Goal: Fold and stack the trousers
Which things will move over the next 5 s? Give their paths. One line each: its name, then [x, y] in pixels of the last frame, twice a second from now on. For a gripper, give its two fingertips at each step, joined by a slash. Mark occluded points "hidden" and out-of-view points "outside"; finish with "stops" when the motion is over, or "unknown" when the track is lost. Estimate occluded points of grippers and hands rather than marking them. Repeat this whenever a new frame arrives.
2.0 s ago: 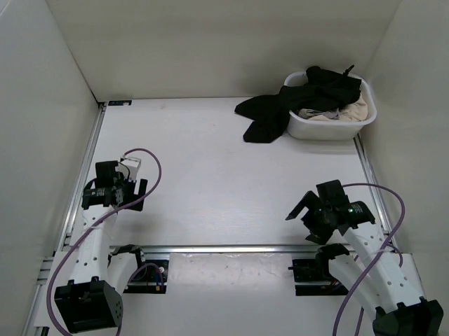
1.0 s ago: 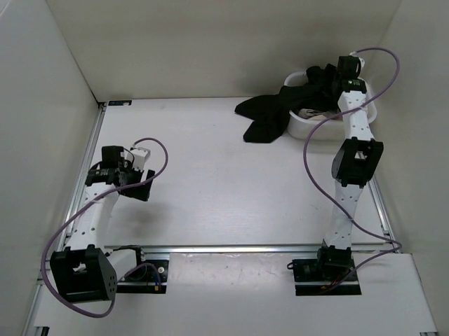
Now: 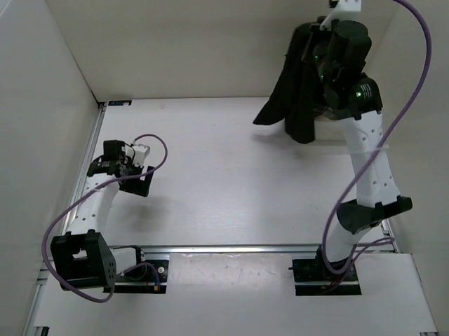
black trousers: [297, 87] [214, 160] [177, 193] [173, 191] [170, 184] [169, 189] [199, 181] [238, 193] [246, 194] [246, 194] [243, 182]
robot's left gripper: [126, 186]/[147, 192] [110, 156]/[133, 162] [163, 185]/[176, 197] [173, 210]/[173, 210] [165, 179]/[165, 179] [163, 198]/[166, 200] [159, 207]/[159, 207] [144, 191]/[153, 196] [138, 202]/[153, 213] [148, 213]/[148, 213] [137, 171]/[145, 176]
robot's right gripper: [311, 36]/[311, 36] [193, 84]/[218, 78] [252, 142]/[274, 145] [222, 178]/[241, 176] [204, 187]/[219, 183] [197, 178]/[198, 178] [243, 157]/[243, 157] [288, 151]/[307, 147] [338, 181]/[358, 195] [341, 198]/[355, 212] [348, 186]/[357, 200]

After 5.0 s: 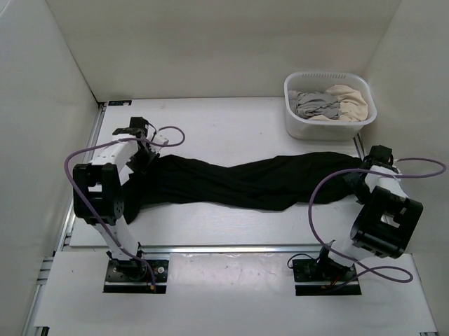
black trousers: [243, 182] [243, 182] [243, 185] [249, 162] [250, 168] [244, 182] stops
robot's left gripper: [138, 173]/[144, 177] [122, 173]/[139, 182] [125, 211]/[140, 222] [125, 185]/[125, 185] [101, 158]/[101, 158] [101, 200]/[115, 210] [110, 159]/[123, 163] [133, 169]/[133, 169] [124, 167]/[136, 168] [126, 168]/[132, 168] [130, 166]/[130, 166]
robot's right gripper: [349, 186]/[358, 201] [347, 192]/[347, 192] [356, 193]/[356, 193] [368, 164]/[368, 164] [360, 166]/[360, 166] [346, 199]/[346, 199] [345, 208]/[345, 208] [352, 205]/[352, 205] [355, 201]/[355, 201] stops

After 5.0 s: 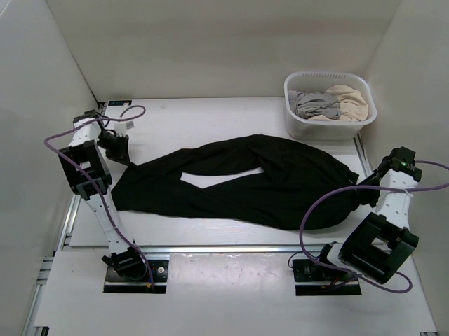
black trousers: [245, 183] [241, 178] [235, 154] [236, 196] [235, 200] [234, 200] [234, 200] [231, 200] [229, 200] [229, 191] [227, 201]
robot's left gripper: [130, 165]/[130, 165] [119, 143]/[119, 143] [93, 130]/[93, 130] [92, 211]/[92, 211] [85, 227]/[86, 227] [71, 196]/[90, 202] [139, 155]/[152, 163] [144, 161]/[144, 161] [141, 151]/[141, 151] [125, 123]/[125, 123] [127, 160]/[127, 160]
robot's right gripper: [353, 201]/[353, 201] [351, 193]/[351, 193] [356, 175]/[356, 175] [338, 225]/[338, 225] [339, 223]/[345, 238] [345, 182]/[362, 202] [330, 181]/[347, 195] [338, 164]/[354, 178] [334, 179]/[334, 179] [359, 166]/[359, 166] [341, 184]/[352, 194]

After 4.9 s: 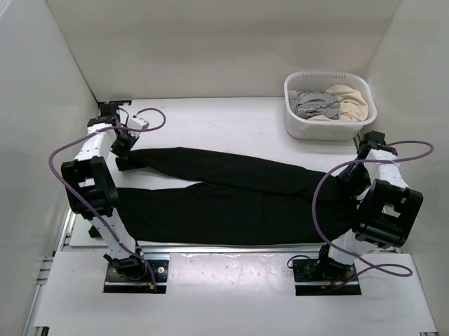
black trousers: [227, 201] [227, 201] [227, 201] [227, 200] [226, 206] [225, 212] [224, 213] [224, 213] [224, 213] [224, 213] [231, 193]
robot's left gripper: [126, 158]/[126, 158] [131, 167]/[131, 167] [129, 167]/[129, 167] [124, 158]/[124, 158] [105, 157]/[105, 157] [82, 188]/[82, 188] [94, 228]/[94, 228] [86, 238]/[91, 242] [81, 191]/[89, 195] [102, 215]/[111, 218] [105, 180]/[110, 182]
robot's right gripper: [342, 186]/[352, 194] [339, 182]/[349, 193] [340, 190]/[350, 201] [348, 195]/[348, 195] [357, 199]/[357, 199] [344, 223]/[344, 223] [346, 229]/[346, 229] [345, 221]/[354, 239] [324, 196]/[336, 209] [314, 214]/[325, 226] [321, 188]/[331, 199]

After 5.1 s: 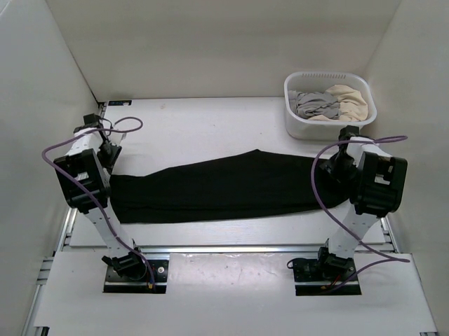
robot's left gripper: [103, 170]/[111, 173] [104, 196]/[120, 203] [107, 203]/[113, 207] [100, 192]/[107, 195] [106, 193]/[106, 193] [106, 156]/[106, 156] [103, 212]/[103, 212] [101, 214]/[101, 214] [102, 228]/[104, 230] [79, 201]/[85, 207] [124, 185]/[127, 188]
robot's right gripper: [323, 178]/[333, 189] [333, 171]/[346, 182] [334, 184]/[347, 196] [332, 189]/[345, 200] [332, 191]/[345, 202] [328, 199]/[340, 210] [331, 201]/[342, 212] [300, 166]/[320, 170] [269, 178]/[277, 179] [268, 179]/[282, 181] [288, 176]/[300, 180]

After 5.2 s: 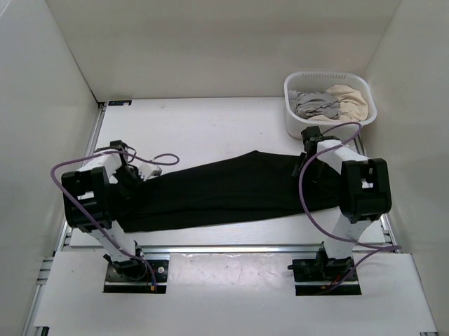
black trousers: [232, 192] [230, 181] [227, 169] [227, 169] [228, 170] [233, 174] [235, 176] [235, 176] [235, 176] [225, 178] [208, 180]
robot's left gripper: [132, 200]/[134, 202] [128, 182]/[130, 183] [121, 165]/[128, 173] [121, 174]/[129, 182] [117, 184]/[117, 184] [109, 197]/[117, 207] [94, 167]/[106, 175] [112, 181]/[126, 185] [109, 184]/[124, 188] [114, 184]/[130, 189] [123, 183]/[139, 189]
robot's right gripper: [295, 183]/[305, 187] [298, 184]/[304, 188] [296, 173]/[303, 178] [297, 178]/[305, 184] [301, 180]/[307, 186] [303, 180]/[310, 187] [316, 172]/[334, 187] [335, 183]/[351, 200] [345, 184]/[345, 185] [347, 162]/[347, 162] [251, 159]/[251, 159]

